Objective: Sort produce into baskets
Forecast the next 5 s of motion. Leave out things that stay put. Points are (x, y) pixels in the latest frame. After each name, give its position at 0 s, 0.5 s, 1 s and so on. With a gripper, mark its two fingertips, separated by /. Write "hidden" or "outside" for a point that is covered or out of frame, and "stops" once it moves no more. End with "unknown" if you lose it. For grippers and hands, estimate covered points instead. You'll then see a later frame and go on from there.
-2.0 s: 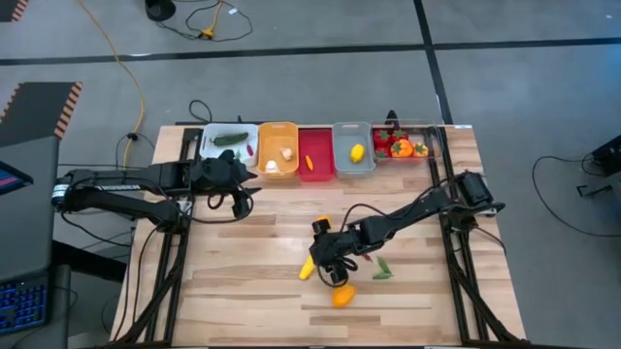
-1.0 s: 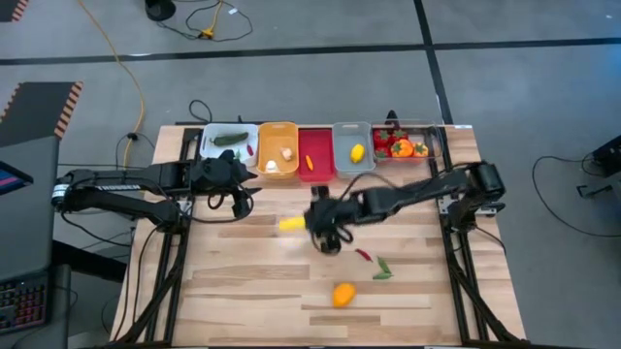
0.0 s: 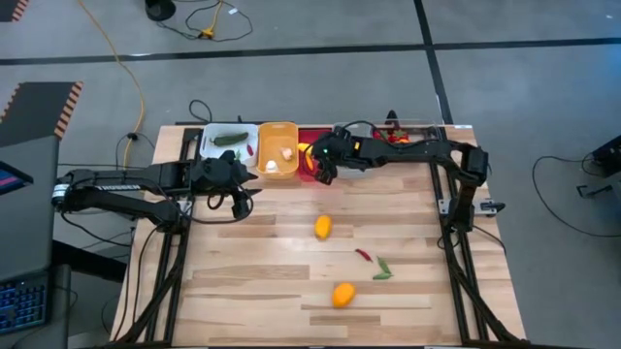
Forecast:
yellow corn cob: (312, 151) hidden hidden (324, 159) stops
robot's right gripper: (318, 160)/(323, 149) (317, 164)/(324, 149) (313, 184)/(320, 167) (310, 208)/(324, 198) (317, 221)/(334, 217) (316, 224)/(333, 222) (317, 227)/(334, 227) (319, 228)/(333, 227) (322, 220)/(336, 217) (341, 176)/(353, 169) (353, 157)/(365, 150)

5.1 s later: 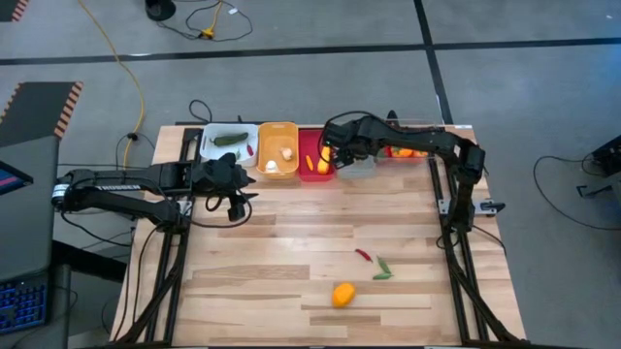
robot's right gripper: (353, 156)/(367, 149) (352, 157)/(369, 148) (343, 193)/(356, 180) (345, 256)/(347, 234) (348, 297)/(344, 273) (342, 299)/(339, 276) (345, 303)/(338, 281) (349, 303)/(341, 282) (347, 302)/(339, 284) (338, 297)/(331, 278) (326, 224)/(323, 207)

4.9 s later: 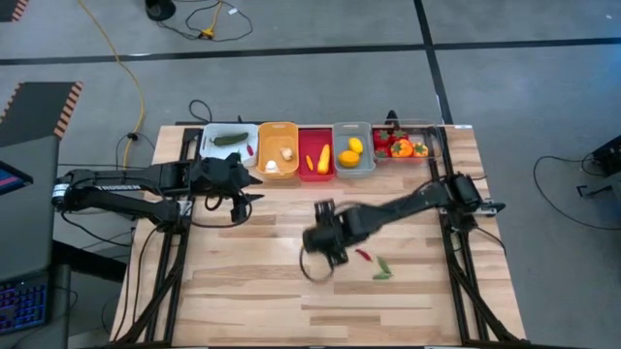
robot's left gripper: (262, 183)/(263, 195) (265, 188)/(266, 200) (266, 189)/(266, 201) (259, 190)/(259, 203) (243, 190)/(244, 202) stops
robot's right gripper: (324, 241)/(320, 223) (340, 180)/(341, 163) (353, 161)/(357, 145) (357, 163)/(361, 146) (361, 162)/(366, 143) (362, 193)/(370, 173) (353, 238)/(363, 218) (360, 261)/(369, 246) (363, 263)/(372, 248) (364, 262)/(373, 248) (365, 260)/(368, 255)

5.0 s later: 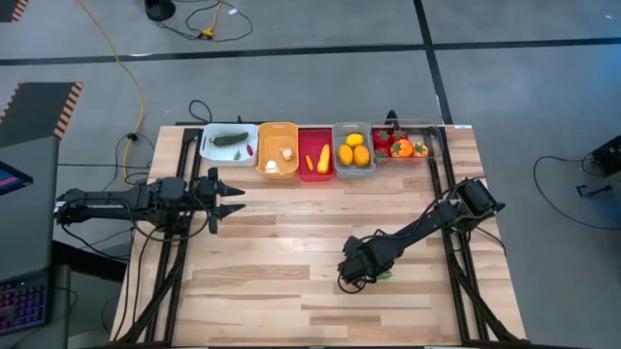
robot's left gripper: (245, 194)/(246, 205) (247, 196)/(247, 207) (264, 211)/(262, 223) (274, 223)/(271, 235) (284, 223)/(281, 235) (283, 225)/(282, 233) (282, 229)/(282, 230) (283, 227)/(283, 228) (280, 185)/(280, 186) (240, 132)/(240, 132) (237, 139)/(239, 142)
robot's right gripper: (365, 260)/(368, 255) (347, 263)/(349, 261) (300, 256)/(301, 253) (284, 239)/(285, 237) (280, 236)/(281, 234) (280, 236)/(281, 234) (280, 236)/(281, 234) (284, 239)/(287, 230) (313, 238)/(316, 228) (325, 255)/(327, 245) (327, 260)/(330, 250)

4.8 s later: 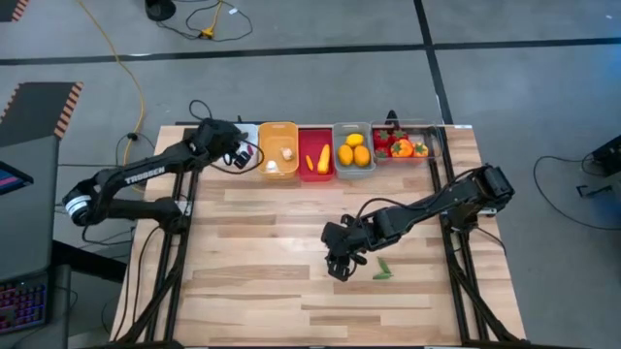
robot's left gripper: (236, 136)/(238, 138) (235, 138)/(240, 143) (246, 128)/(252, 134) (269, 150)/(272, 157) (278, 168)/(279, 176) (279, 173)/(281, 181) (279, 173)/(281, 181) (279, 173)/(281, 181) (279, 173)/(281, 181) (286, 190)/(285, 199) (288, 199)/(285, 215)
robot's right gripper: (326, 259)/(329, 249) (333, 260)/(336, 250) (365, 260)/(370, 251) (379, 259)/(386, 251) (380, 264)/(385, 258) (379, 264)/(384, 259) (378, 263)/(383, 257) (381, 263)/(386, 258) (382, 262)/(384, 259) (341, 244)/(342, 241) (290, 212)/(291, 209)

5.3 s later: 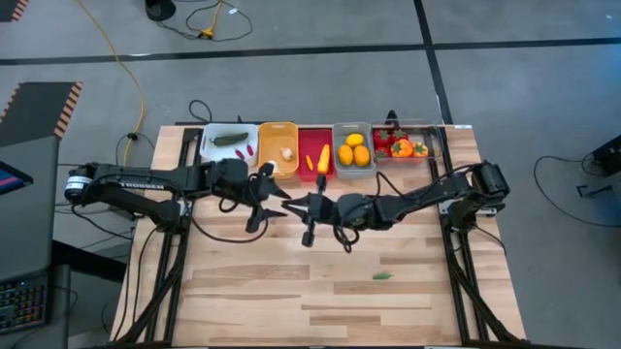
robot's left gripper: (290, 199)/(287, 214) (294, 198)/(292, 208) (293, 202)/(293, 204) (293, 203)/(293, 203) (291, 198)/(291, 199) (260, 162)/(260, 162) (236, 145)/(236, 146) (232, 148)/(236, 156) (233, 139)/(239, 147) (247, 148)/(252, 157) (251, 153)/(256, 163)
robot's right gripper: (283, 205)/(284, 202) (281, 201)/(282, 198) (281, 200)/(282, 196) (281, 197)/(282, 193) (285, 200)/(290, 186) (318, 210)/(324, 195) (323, 243)/(326, 230) (327, 255)/(328, 241) (353, 263)/(355, 250) (375, 281)/(377, 269) (394, 283)/(396, 272)

